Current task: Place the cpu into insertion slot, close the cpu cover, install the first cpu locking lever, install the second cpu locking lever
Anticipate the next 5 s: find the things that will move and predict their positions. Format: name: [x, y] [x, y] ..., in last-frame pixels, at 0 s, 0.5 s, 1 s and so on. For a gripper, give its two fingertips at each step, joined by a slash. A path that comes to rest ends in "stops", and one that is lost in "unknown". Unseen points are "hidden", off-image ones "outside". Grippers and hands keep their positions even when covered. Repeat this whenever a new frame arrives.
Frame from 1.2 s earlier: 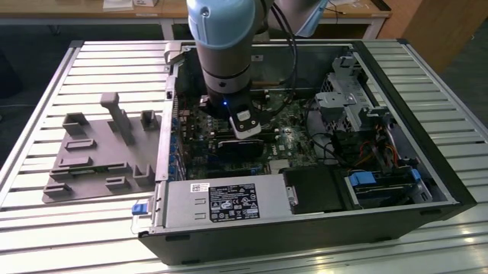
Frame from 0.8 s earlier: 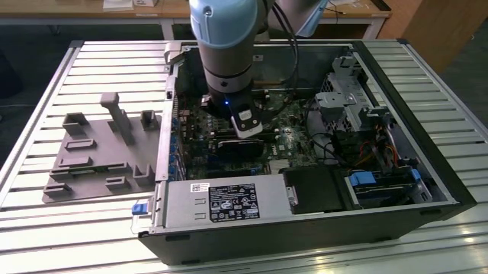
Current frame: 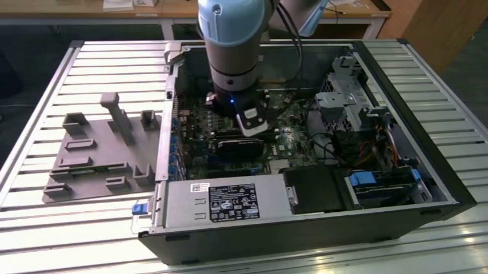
gripper: [239, 125]/[239, 125] [242, 124]/[242, 124] [245, 123]/[245, 123] [247, 122]/[247, 122] [248, 120]/[248, 120] [249, 120]/[249, 120] [249, 117]/[249, 117] stops

